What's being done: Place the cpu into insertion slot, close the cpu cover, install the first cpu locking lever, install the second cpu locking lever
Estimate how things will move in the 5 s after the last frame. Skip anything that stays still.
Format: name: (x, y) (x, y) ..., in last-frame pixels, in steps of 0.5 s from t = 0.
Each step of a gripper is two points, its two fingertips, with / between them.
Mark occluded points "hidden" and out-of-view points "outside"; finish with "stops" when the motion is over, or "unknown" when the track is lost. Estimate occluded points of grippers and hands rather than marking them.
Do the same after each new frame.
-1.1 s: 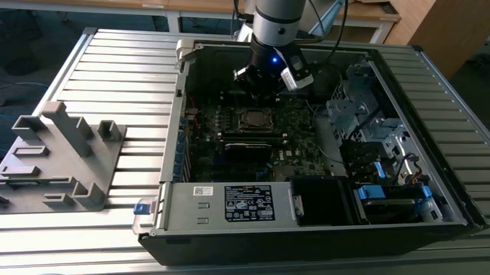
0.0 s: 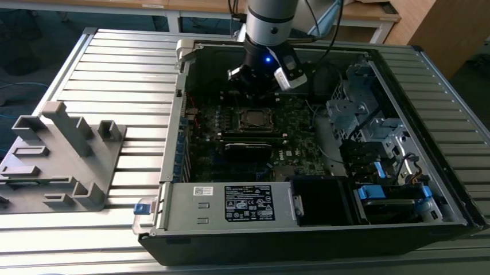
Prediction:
gripper: (255, 106)/(255, 106) (250, 106)/(250, 106) (246, 106)/(246, 106) (245, 106)/(245, 106) (245, 104)/(245, 104) (245, 103)/(245, 103) (241, 103)/(241, 104) (236, 104)/(236, 104) stops

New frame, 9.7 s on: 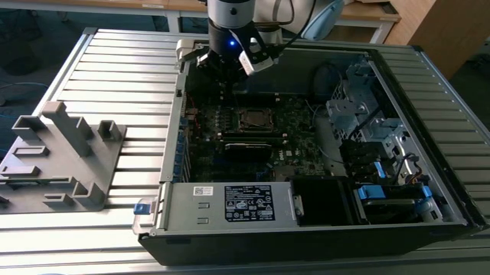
metal CPU locking lever: (236, 100) (236, 100) (236, 100) (236, 100) (236, 100) (237, 99) (239, 98) (242, 98) (246, 100) (251, 101) (252, 102)
gripper: (231, 95)/(231, 95) (231, 95)/(230, 95) (230, 94)/(230, 94) (230, 94)/(230, 94) (230, 93)/(230, 93) (232, 93)/(232, 93) (235, 93)/(235, 93) (240, 93)/(239, 93) stops

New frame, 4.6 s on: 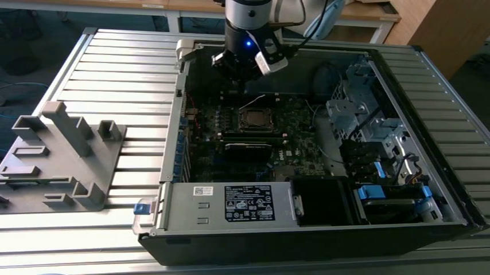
gripper: (243, 93)/(242, 93) (243, 94)/(242, 94) (245, 95)/(244, 95) (248, 96)/(247, 96) (250, 97)/(250, 97) (252, 98)/(251, 98) stops

